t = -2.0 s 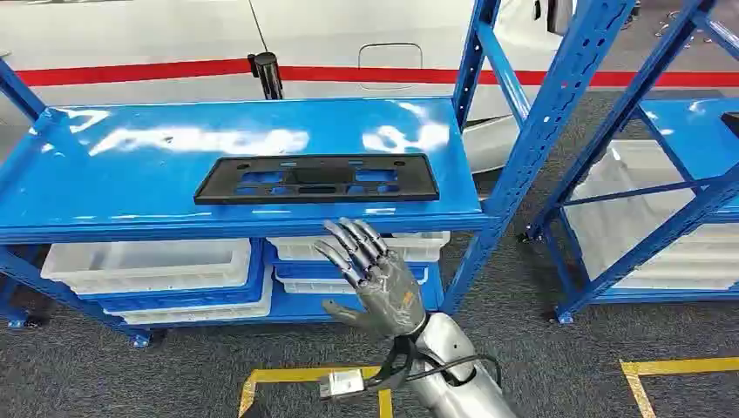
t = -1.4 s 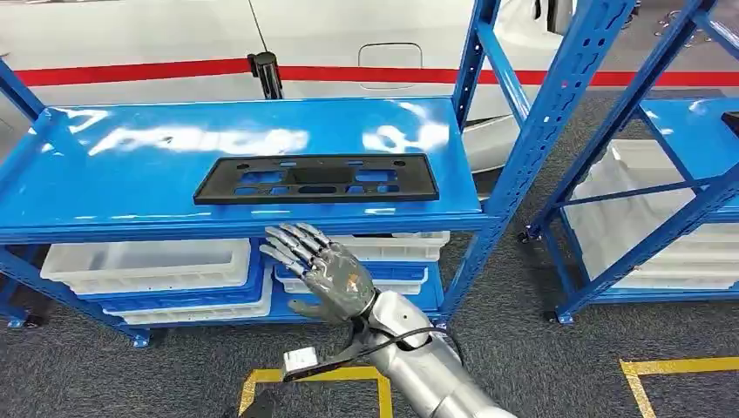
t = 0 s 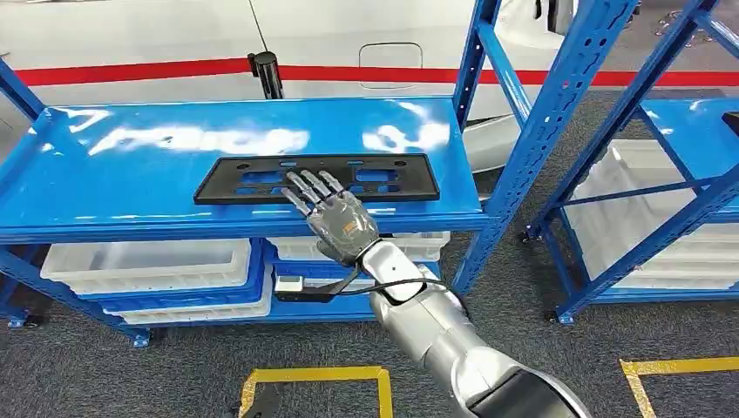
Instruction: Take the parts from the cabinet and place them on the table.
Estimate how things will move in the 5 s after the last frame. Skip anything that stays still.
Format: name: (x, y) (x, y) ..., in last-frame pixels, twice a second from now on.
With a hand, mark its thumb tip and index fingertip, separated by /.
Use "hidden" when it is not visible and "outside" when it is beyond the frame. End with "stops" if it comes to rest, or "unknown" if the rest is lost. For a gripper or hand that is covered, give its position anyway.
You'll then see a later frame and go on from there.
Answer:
right robot hand: (319, 245)/(283, 189) (332, 246)/(300, 192) (358, 231)/(330, 175) (378, 225)/(350, 170) (392, 223)/(366, 171) (400, 214)/(383, 181) (400, 214)/(384, 195) (394, 211)/(375, 179) (386, 205)/(363, 157) (377, 203)/(352, 148) (376, 213)/(351, 158)

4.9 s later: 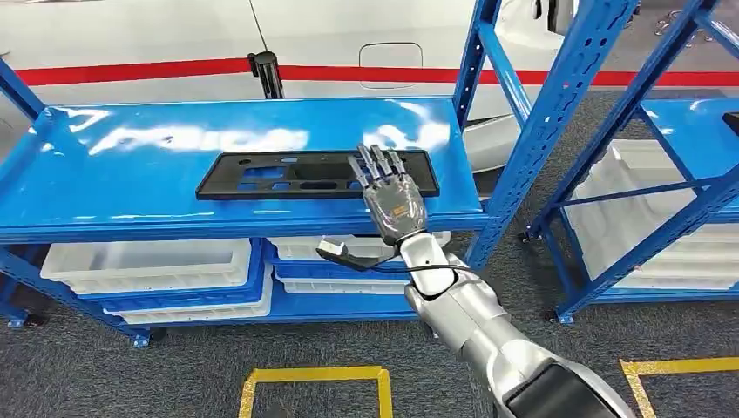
right robot hand: (375, 212)/(350, 157) (379, 217)/(354, 163) (375, 219)/(350, 165) (371, 221)/(345, 168) (367, 223)/(340, 170) (366, 225)/(340, 172) (368, 224)/(342, 171) (366, 225)/(341, 172) stops

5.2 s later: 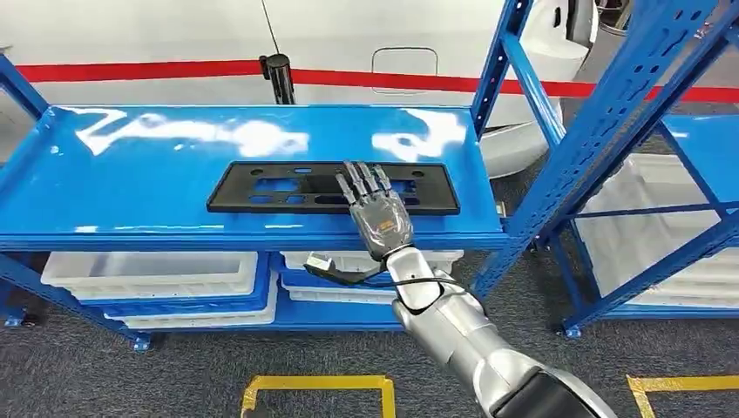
black license plate holder: (335, 187) (320, 193) (320, 197) (324, 200) (318, 197) (306, 190) (294, 184) (332, 163) (404, 131) (462, 159) (459, 237)
right robot hand: (364, 227)/(337, 174) (362, 228)/(335, 176) (364, 227)/(341, 185) (367, 226)/(349, 195) (365, 222)/(350, 196) (360, 217)/(347, 191) (355, 211)/(343, 187) (397, 207)/(394, 182) (470, 203)/(482, 176) (535, 227)/(548, 200) (549, 280)/(553, 252)

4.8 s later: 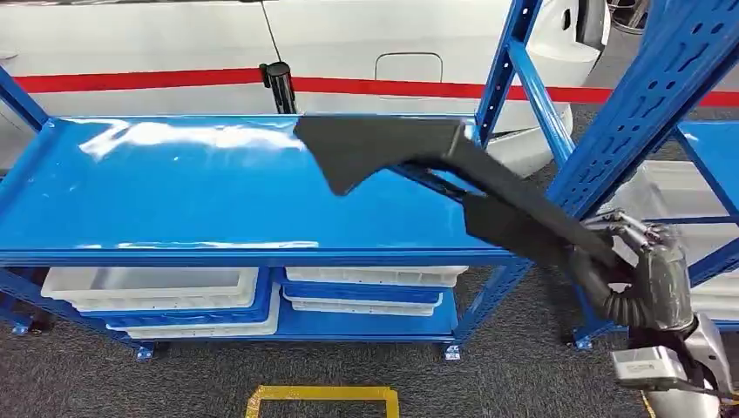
black license plate holder: (491, 199) (411, 295) (359, 358) (348, 371) (341, 377) (343, 374) (343, 367) (340, 372) (338, 375) stops
right robot hand: (572, 254)/(580, 226) (515, 318)/(513, 291) (475, 364)/(466, 336) (457, 380)/(450, 351) (447, 391)/(440, 361) (447, 391)/(439, 361) (446, 387)/(439, 356) (444, 388)/(437, 357) (441, 388)/(434, 357) (438, 386)/(431, 355) (435, 383)/(428, 353)

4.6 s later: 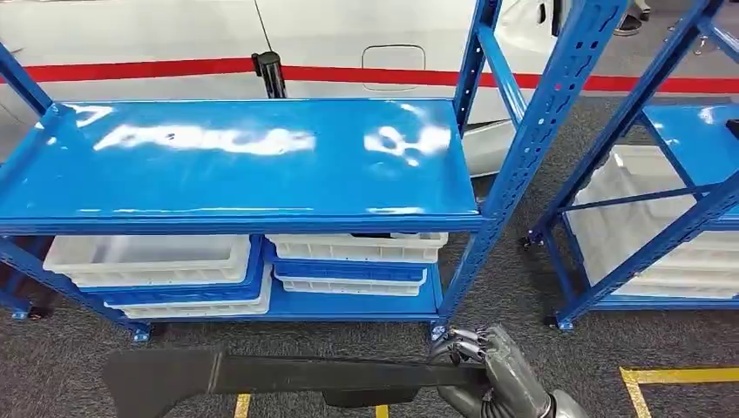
black license plate holder: (335, 378) (333, 371) (332, 365) (330, 359) (343, 354) (356, 348) (369, 343) (373, 341) stops
right robot hand: (438, 386)/(431, 355) (435, 383)/(428, 353) (432, 380)/(425, 351) (430, 376)/(421, 349) (441, 375)/(434, 349) (453, 373)/(447, 349) (464, 372)/(460, 349) (469, 373)/(464, 349) stops

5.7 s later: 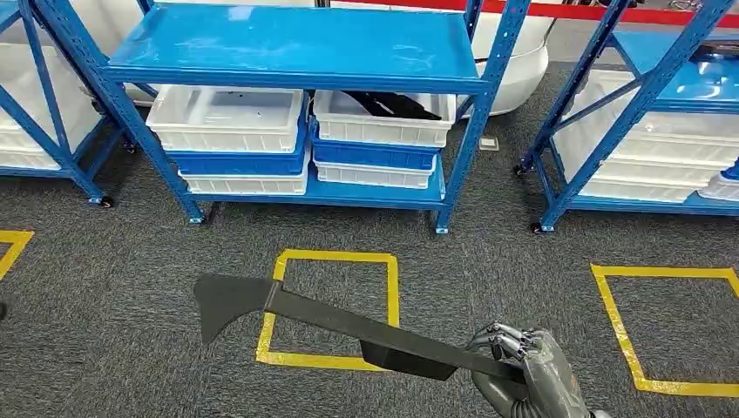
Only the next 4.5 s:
black license plate holder: (374, 337) (375, 330) (363, 318) (351, 315) (346, 322) (343, 327) (342, 325) (338, 331) (344, 344) (346, 349)
right robot hand: (471, 370)/(466, 345) (470, 366)/(465, 343) (457, 354)/(453, 332) (445, 348)/(441, 327) (442, 350)/(438, 328) (441, 349)/(436, 327) (442, 347)/(435, 324) (436, 352)/(430, 331) (439, 369)/(434, 347) (439, 376)/(435, 354)

